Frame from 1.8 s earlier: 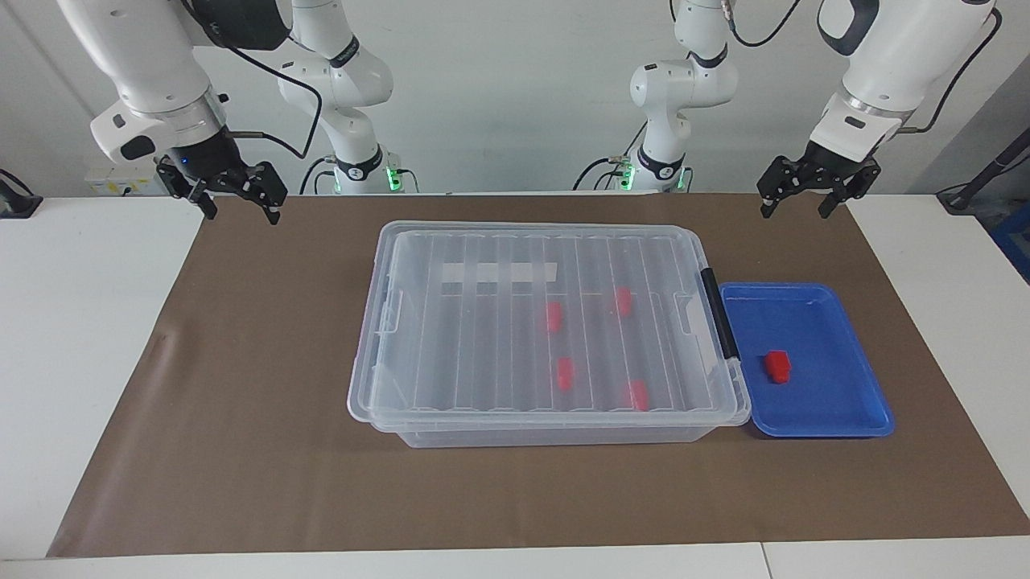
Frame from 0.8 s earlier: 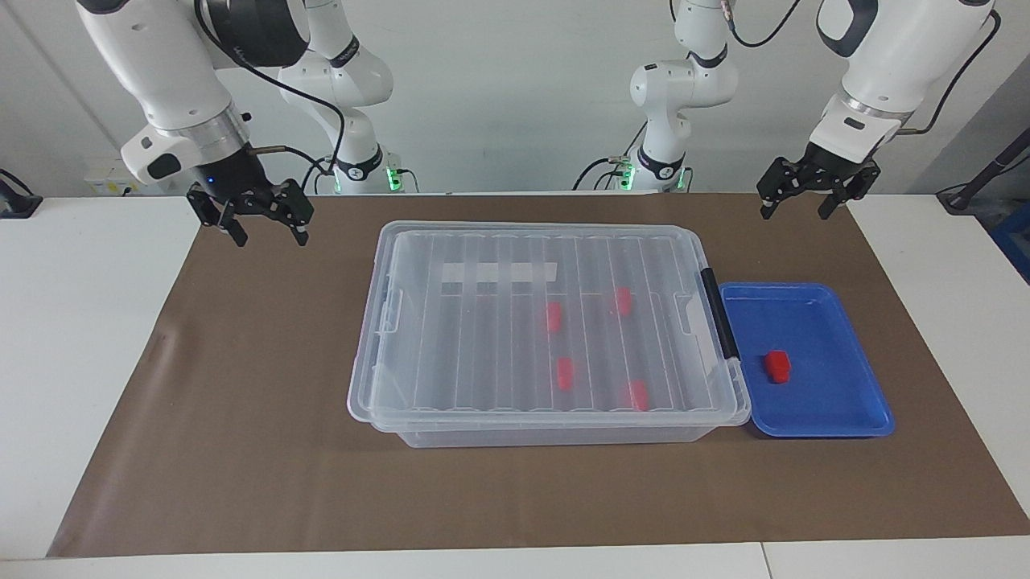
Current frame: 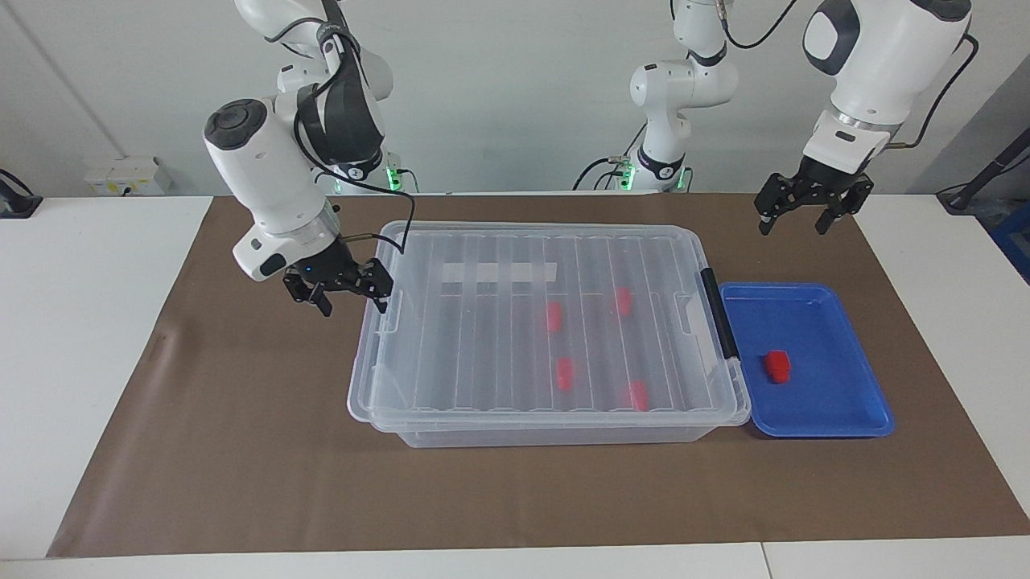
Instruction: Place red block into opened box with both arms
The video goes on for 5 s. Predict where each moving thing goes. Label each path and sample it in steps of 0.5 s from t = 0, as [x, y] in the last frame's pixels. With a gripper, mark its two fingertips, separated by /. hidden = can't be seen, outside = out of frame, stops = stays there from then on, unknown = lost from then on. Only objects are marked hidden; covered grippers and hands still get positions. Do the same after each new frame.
clear plastic lid: [544, 323] [544, 323] [534, 323] [517, 324] [491, 325] [469, 325] [447, 324] [428, 323] stops
red block: [777, 367] [777, 367] [777, 367] [777, 367] [777, 367] [777, 367] [777, 367] [777, 367] [777, 367] [779, 367] [797, 344]
robot's left gripper: [768, 231]/[820, 230] [767, 243]/[816, 241] [768, 264]/[815, 260] [761, 291]/[807, 288] [760, 315]/[805, 311] [762, 342]/[805, 336] [754, 360]/[796, 356] [760, 362]/[804, 361] [760, 364]/[801, 362] [769, 367]/[785, 367] [784, 352]/[800, 352]
robot's right gripper: [331, 312]/[382, 309] [325, 322]/[378, 320] [316, 323]/[370, 322] [295, 326]/[350, 326] [269, 326]/[325, 330] [245, 324]/[301, 330] [222, 320]/[279, 327] [204, 317]/[261, 326] [198, 315]/[255, 325] [198, 292]/[256, 302] [200, 227]/[258, 235]

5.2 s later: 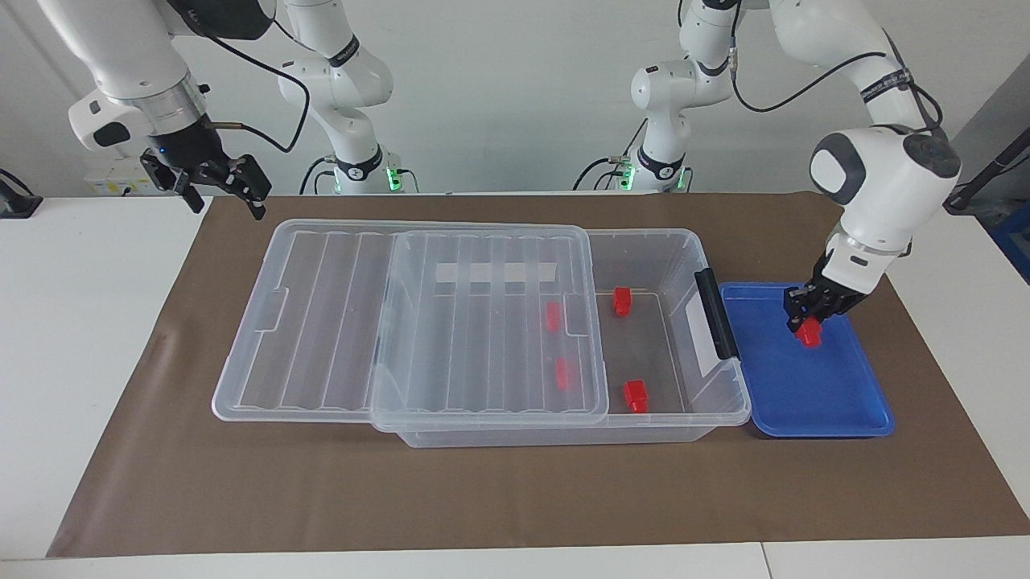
red block: [808, 331] [758, 293] [694, 315] [665, 341] [653, 354] [646, 354] stops
robot's left gripper: [796, 327]/[813, 325] [746, 289]/[761, 284] [680, 311]/[694, 306] [657, 342]/[672, 337] [642, 355]/[656, 351] [636, 355]/[650, 352] [635, 356]/[649, 352] [625, 359]/[658, 350] [624, 353]/[662, 339] [648, 308]/[689, 289] [733, 269]/[778, 248]
robot's right gripper: [201, 208]/[259, 215] [207, 210]/[264, 216] [205, 210]/[262, 216] [204, 210]/[261, 216] [204, 210]/[261, 216] [202, 211]/[259, 217] [203, 215]/[253, 218] [208, 231]/[211, 231] [183, 266]/[184, 266] [200, 318]/[201, 318] [234, 331]/[234, 331]

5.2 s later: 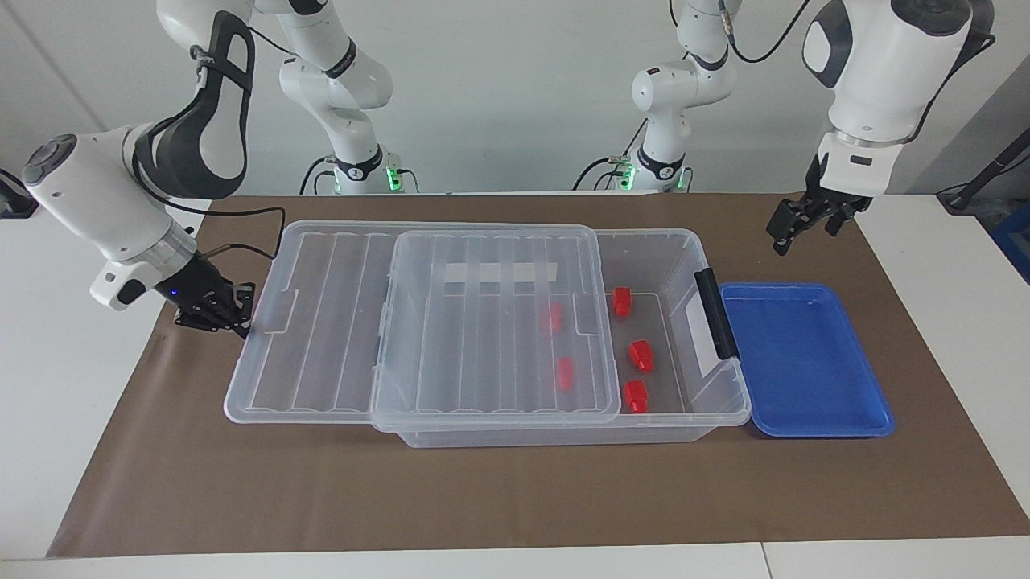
clear plastic lid: [433, 323] [472, 324] [511, 325] [530, 323] [540, 323] stops
robot's left gripper: [783, 250]/[830, 232] [797, 236]/[846, 221] [762, 232]/[817, 223] [763, 229]/[818, 221] [770, 229]/[825, 221] [777, 229]/[831, 220] stops
robot's right gripper: [250, 335]/[251, 335] [289, 339]/[289, 339] [330, 338]/[330, 338] [348, 336]/[348, 335] [364, 333]/[365, 333] [347, 335]/[347, 335] [276, 311]/[303, 306] [229, 229]/[287, 234] [226, 201]/[285, 205] stops

